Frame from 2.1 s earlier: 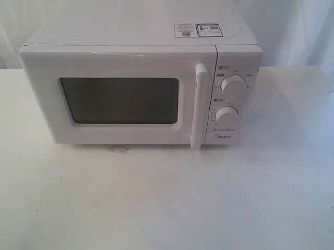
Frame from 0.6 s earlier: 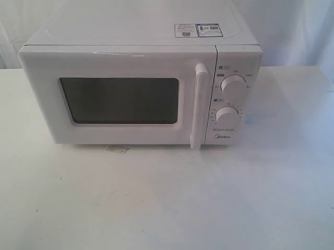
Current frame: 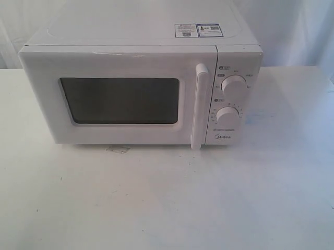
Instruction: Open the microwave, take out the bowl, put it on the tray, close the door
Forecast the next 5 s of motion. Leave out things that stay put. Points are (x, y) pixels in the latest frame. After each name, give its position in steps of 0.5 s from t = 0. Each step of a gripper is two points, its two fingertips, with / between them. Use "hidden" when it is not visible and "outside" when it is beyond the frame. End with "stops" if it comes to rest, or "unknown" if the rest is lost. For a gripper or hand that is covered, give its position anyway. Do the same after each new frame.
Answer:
robot's right gripper: outside (203, 126)/(203, 126) (199, 117)/(199, 117) (195, 114)/(212, 87) (198, 104)/(218, 81) (191, 100)/(210, 78) (188, 103)/(206, 83) (177, 98)/(193, 80) (185, 88)/(192, 83) (183, 92)/(190, 87) (180, 93)/(187, 88)

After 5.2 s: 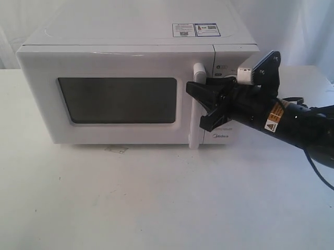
white microwave door: (119, 96) (118, 96) (118, 96) (118, 96) (118, 99) (118, 100) (118, 100) (109, 116) (102, 126) (115, 114) (116, 112)
robot's right gripper: (180, 93)/(186, 89) (176, 95)/(183, 91) (175, 95)/(183, 90) (173, 93)/(182, 89) (173, 94)/(183, 91) (173, 96)/(183, 93) (165, 97)/(182, 93) (150, 158)/(163, 141) (167, 179)/(178, 161) (210, 105)/(225, 91) (234, 73)/(234, 73)

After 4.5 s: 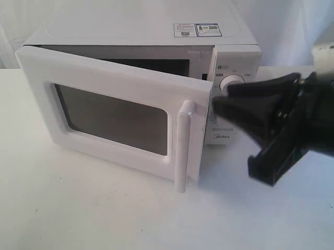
white microwave door: (115, 114) (116, 112) (99, 134) (81, 151) (57, 152) (32, 154) stops
cream bowl: hidden hidden hidden (140, 92) (140, 92) (140, 92) (140, 92) (140, 92) (140, 92) (140, 84) (134, 107)
robot's right gripper: (210, 105)/(225, 91) (234, 73)/(234, 73) (184, 107)/(184, 107) (143, 149)/(143, 149) (117, 159)/(117, 159) (131, 143)/(136, 123) (130, 123)/(132, 102) (131, 121)/(133, 100) (130, 120)/(133, 100) (129, 114)/(130, 112) (115, 139)/(115, 137)

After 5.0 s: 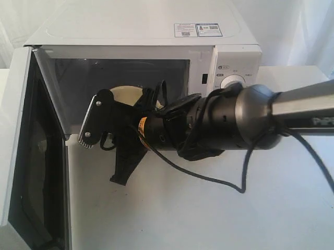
cream bowl: (134, 107) (141, 123) (138, 134) (134, 145) (147, 172) (211, 153) (266, 141) (254, 203) (250, 217) (249, 221) (249, 221)
robot's right gripper: (115, 139)/(115, 137) (116, 158)/(117, 155) (116, 188)/(118, 186) (124, 171)/(126, 168) (127, 197)/(129, 195) (169, 156)/(171, 154) (248, 175)/(249, 173) (230, 238)/(232, 236) (227, 242)/(228, 239) outside/(232, 231) (210, 206)/(226, 181)

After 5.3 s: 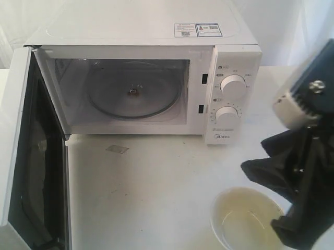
white microwave door: (32, 154) (32, 154) (32, 154) (32, 154) (32, 154) (32, 154) (47, 154) (63, 154) (81, 150) (116, 110) (120, 102)
robot's left gripper: outside outside outside outside outside outside outside outside outside (26, 110)/(28, 110) (34, 109)/(36, 109)
robot's right gripper: (242, 173)/(262, 150) (295, 185)/(316, 163) (237, 194)/(239, 190) (232, 197)/(234, 194) (230, 197)/(232, 195) (230, 196)/(232, 194) (230, 196)/(232, 194) (229, 191)/(231, 189) (230, 195)/(232, 193) (228, 184)/(230, 182) (202, 166)/(204, 164)

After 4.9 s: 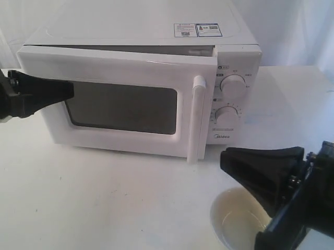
robot's left gripper: (34, 109)/(35, 109) (32, 113)/(34, 113) (29, 118)/(31, 118) (40, 122)/(42, 122) (42, 123)/(44, 123) (42, 123)/(44, 123) (42, 123)/(44, 123) (42, 123)/(44, 123) (43, 123)/(44, 123) (43, 123)/(44, 123) outside
robot's right gripper: (220, 161)/(223, 160) (121, 177)/(122, 177) (153, 115)/(154, 115) (153, 86)/(153, 86) (160, 83)/(160, 83) (158, 75)/(158, 75) (161, 74)/(161, 74) (161, 73)/(161, 73) (163, 73)/(163, 73) stops

